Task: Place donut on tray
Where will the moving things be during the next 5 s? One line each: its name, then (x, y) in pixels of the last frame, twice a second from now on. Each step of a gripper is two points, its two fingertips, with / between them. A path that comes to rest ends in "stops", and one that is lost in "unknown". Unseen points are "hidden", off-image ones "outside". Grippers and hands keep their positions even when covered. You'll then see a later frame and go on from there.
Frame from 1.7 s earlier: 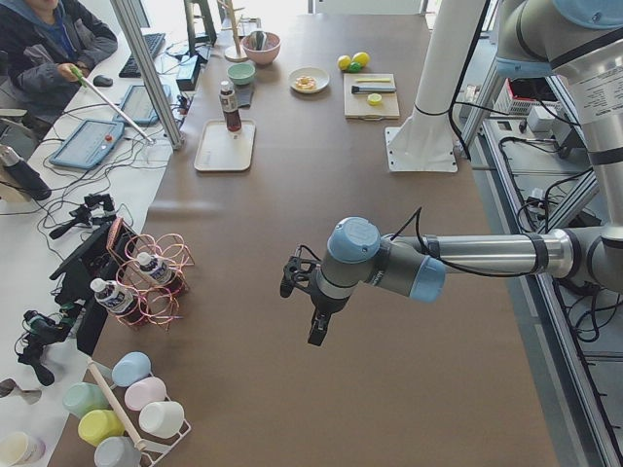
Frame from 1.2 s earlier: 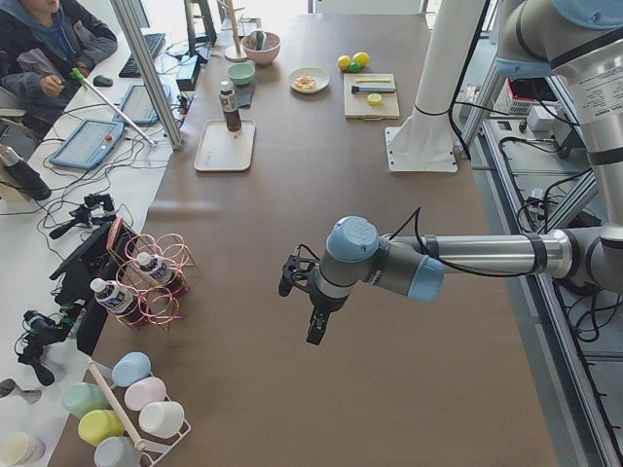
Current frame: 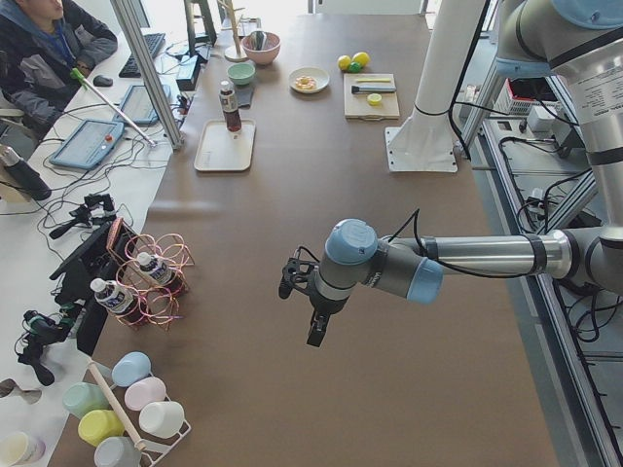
glazed donut: (306, 83) (306, 83) (306, 83) (306, 83) (306, 83) (306, 83) (306, 83) (306, 83) (303, 84) (299, 87) (295, 90)
robot's right gripper: (321, 5)/outside (321, 5)/outside (321, 5)/outside (322, 7)/outside (322, 14)/(319, 7) (314, 31)/(311, 25) (308, 54)/(307, 47) (306, 68)/(306, 61) (307, 74)/(306, 67) (306, 73)/(306, 71) (300, 73)/(300, 73)

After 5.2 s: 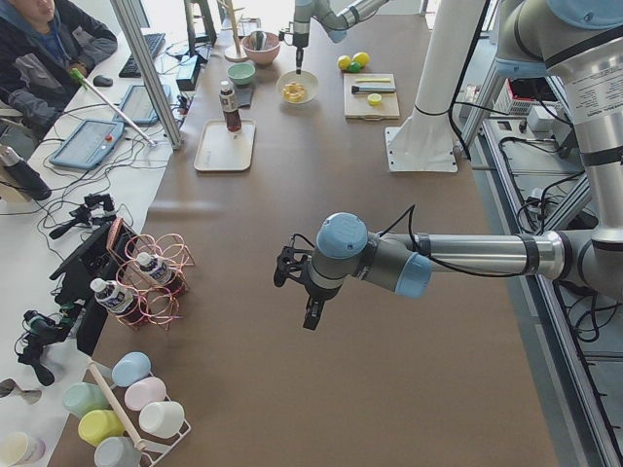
white plate: (297, 87) (301, 93) (302, 103) (302, 113) (304, 117) (306, 121) (307, 125) (305, 126) (301, 127) (261, 132) (220, 138)
glazed donut: (294, 91) (298, 97) (299, 107) (300, 118) (302, 122) (304, 125) (305, 128) (303, 129) (300, 130) (259, 135) (219, 141)
robot's left gripper: (307, 321)/(316, 289) (284, 256)/(290, 229) (295, 192)/(295, 168) (315, 161)/(311, 140) (318, 152)/(314, 132) (321, 147)/(317, 132) (323, 146)/(320, 135) (322, 141)/(322, 140) (314, 141)/(314, 140) (270, 147)/(270, 146) (238, 151)/(238, 150)
robot's right gripper: (299, 75)/(299, 75) (304, 82)/(304, 82) (307, 95)/(307, 95) (310, 104)/(310, 104) (313, 109)/(314, 109) (316, 110)/(316, 110) (317, 112)/(318, 111) (319, 112)/(319, 111) (315, 108)/(318, 106) (311, 95)/(317, 91) (311, 86)/(316, 81)

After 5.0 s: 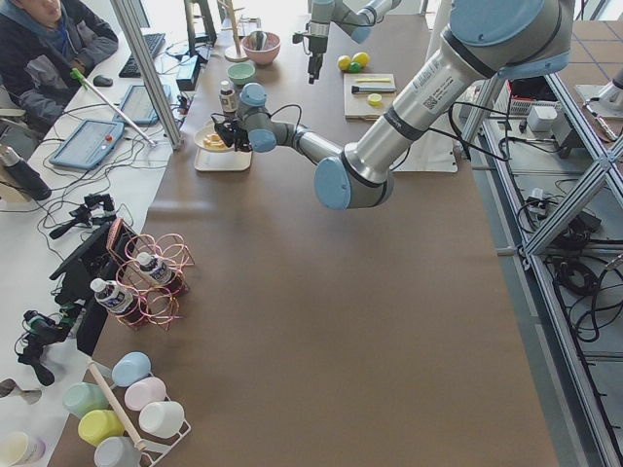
robot's left gripper: (237, 151)/(236, 150) (233, 153)/(232, 152) (238, 154)/(235, 151) (246, 156)/(239, 144) (249, 169)/(245, 156) (263, 237)/(265, 222) (284, 299)/(293, 280) (290, 319)/(303, 289) (289, 323)/(303, 293) stops
robot's right gripper: (311, 85)/(316, 81) (311, 84)/(316, 79) (311, 84)/(315, 78) (307, 78)/(310, 72) (297, 60)/(300, 54) (294, 42)/(294, 36) (296, 27)/(295, 20) (301, 16)/(299, 9) stops

